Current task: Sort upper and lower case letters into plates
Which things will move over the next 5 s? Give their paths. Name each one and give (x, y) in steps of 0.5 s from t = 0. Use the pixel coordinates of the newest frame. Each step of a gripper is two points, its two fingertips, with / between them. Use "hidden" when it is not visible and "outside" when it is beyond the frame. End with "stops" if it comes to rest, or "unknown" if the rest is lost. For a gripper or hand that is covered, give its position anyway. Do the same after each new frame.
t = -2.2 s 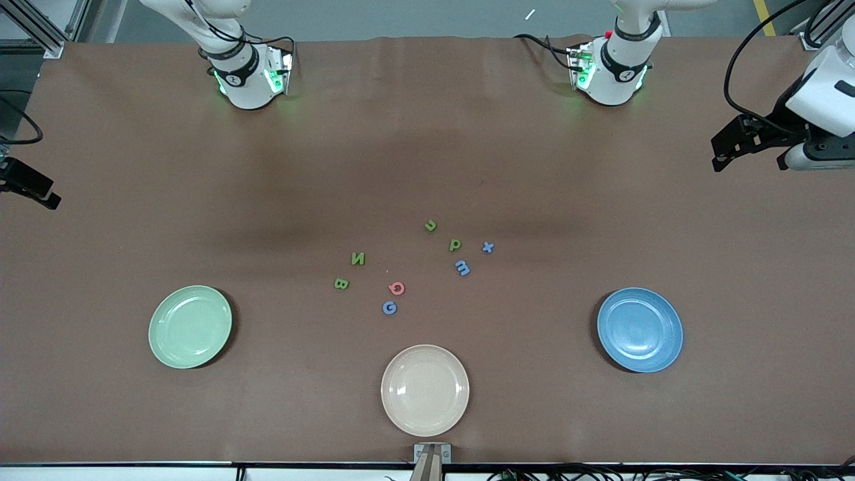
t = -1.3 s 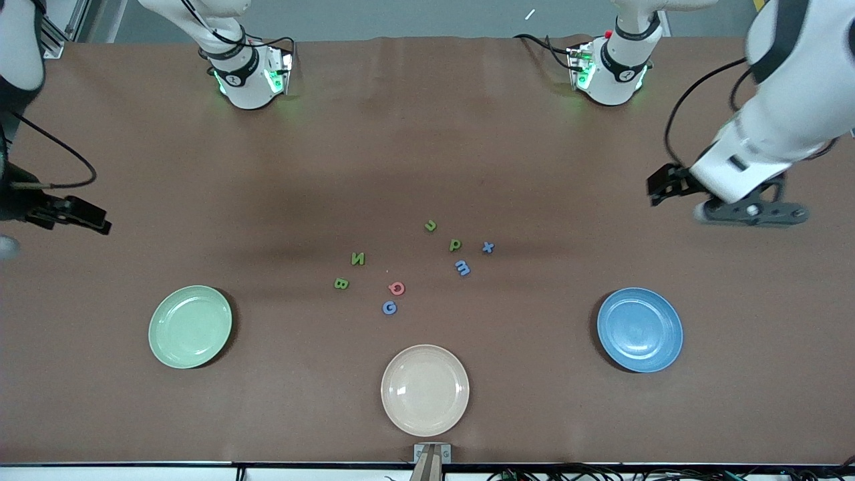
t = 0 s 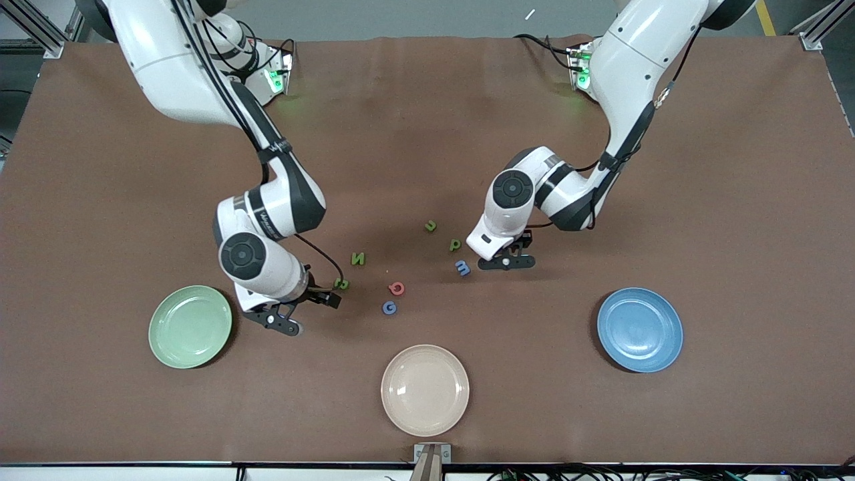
green letter B: (341, 283) (341, 283) hidden hidden hidden hidden hidden hidden hidden (216, 325) (216, 325)
robot's left gripper: (483, 251)/(511, 250) (474, 245)/(496, 245) (479, 245)/(493, 246) (503, 271)/(513, 271) (599, 318)/(610, 317) (627, 320)/(643, 318) (566, 313)/(602, 307) (464, 286)/(495, 270) (450, 274)/(472, 257) (454, 272)/(468, 261) (472, 282)/(480, 276)
robot's right gripper: (296, 288)/(330, 301) (315, 289)/(347, 302) (324, 278)/(354, 290) (333, 279)/(349, 286) (332, 280)/(344, 285) (261, 308)/(274, 311) (200, 321)/(215, 320) (195, 323)/(226, 320) (247, 303)/(280, 301) (302, 285)/(333, 281) (342, 264)/(372, 262)

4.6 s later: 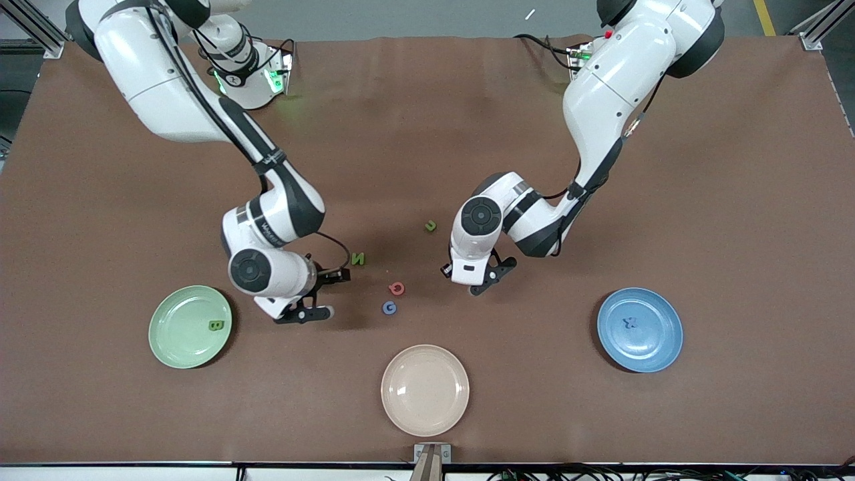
green letter N: (358, 258) hidden hidden hidden hidden hidden hidden (200, 333) stops
robot's left gripper: (457, 271)/(466, 263) (485, 289)/(493, 284) (589, 324)/(599, 319) (628, 324)/(642, 319) (580, 311)/(616, 301) (478, 266)/(511, 254) (449, 253)/(475, 243) (443, 245)/(465, 238) (445, 245)/(462, 242) (449, 245)/(461, 242) (456, 254)/(466, 252)
robot's right gripper: (312, 281)/(343, 277) (343, 262)/(373, 259) (345, 260)/(368, 259) (351, 259)/(363, 259) (325, 278)/(337, 277) (221, 314)/(235, 311) (172, 330)/(188, 324) (175, 335)/(211, 322) (279, 302)/(314, 298) (346, 286)/(378, 292) (369, 288)/(401, 292)

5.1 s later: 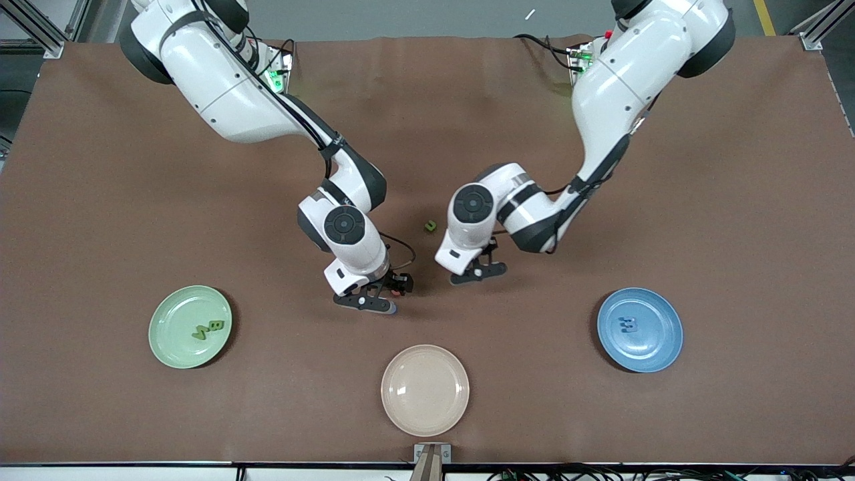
robot's left gripper: (462, 261)/(472, 258) (548, 317)/(559, 314) (614, 327)/(625, 324) (609, 323)/(642, 318) (530, 293)/(566, 286) (445, 249)/(475, 238) (426, 235)/(449, 218) (425, 234)/(443, 215) (425, 235)/(440, 215) (426, 233)/(440, 216) (427, 228)/(433, 221)
robot's right gripper: (371, 288)/(402, 292) (383, 286)/(412, 289) (388, 289)/(409, 290) (387, 293)/(403, 294) (312, 318)/(329, 317) (206, 334)/(224, 329) (173, 326)/(191, 318) (179, 335)/(214, 317) (231, 335)/(267, 323) (300, 336)/(337, 326) (348, 331)/(383, 319)

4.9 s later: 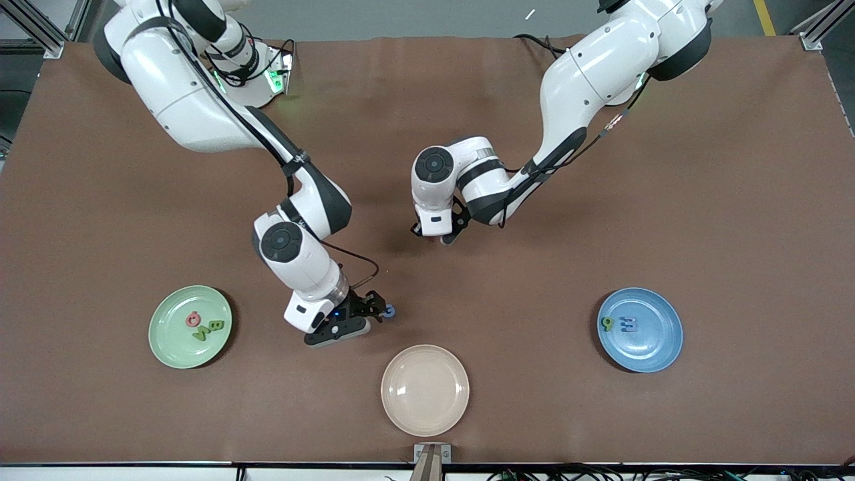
robot's left gripper: (426, 229)/(434, 218) (466, 263)/(473, 256) (553, 315)/(562, 308) (619, 327)/(628, 322) (631, 329)/(651, 320) (622, 334)/(660, 320) (660, 297)/(708, 285) (740, 251)/(799, 247) (750, 207)/(813, 202) (749, 182)/(809, 177) (743, 176)/(802, 172)
robot's right gripper: (342, 332)/(377, 320) (368, 318)/(402, 308) (376, 319)/(403, 311) (379, 320)/(399, 314) (384, 320)/(397, 316) (350, 327)/(363, 324) (239, 339)/(253, 334) (170, 325)/(183, 318) (164, 329)/(185, 317) (150, 340)/(187, 321) (125, 333)/(170, 318)

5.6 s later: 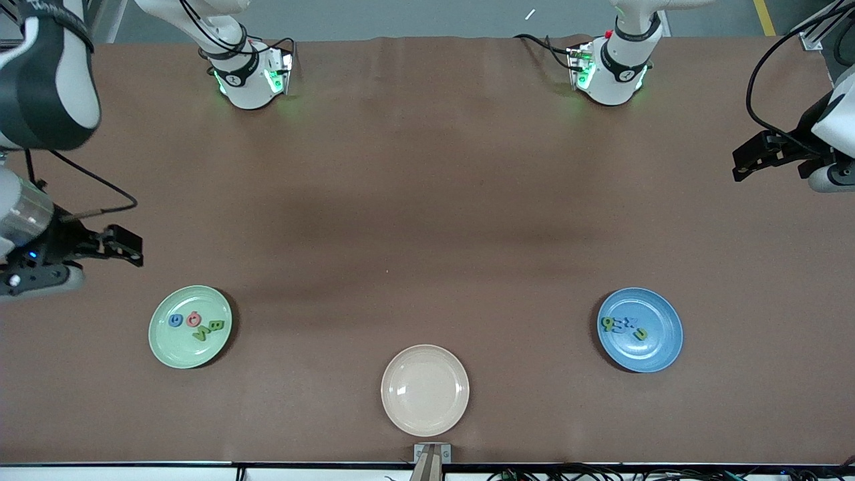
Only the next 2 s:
robot's left gripper: (737, 177)/(797, 174) (725, 176)/(784, 174) (720, 174)/(780, 173) (726, 176)/(787, 174) (727, 176)/(788, 174)
robot's right gripper: (84, 272)/(139, 262) (47, 219)/(106, 215) (60, 206)/(117, 204) (56, 193)/(109, 195) (48, 192)/(102, 193)

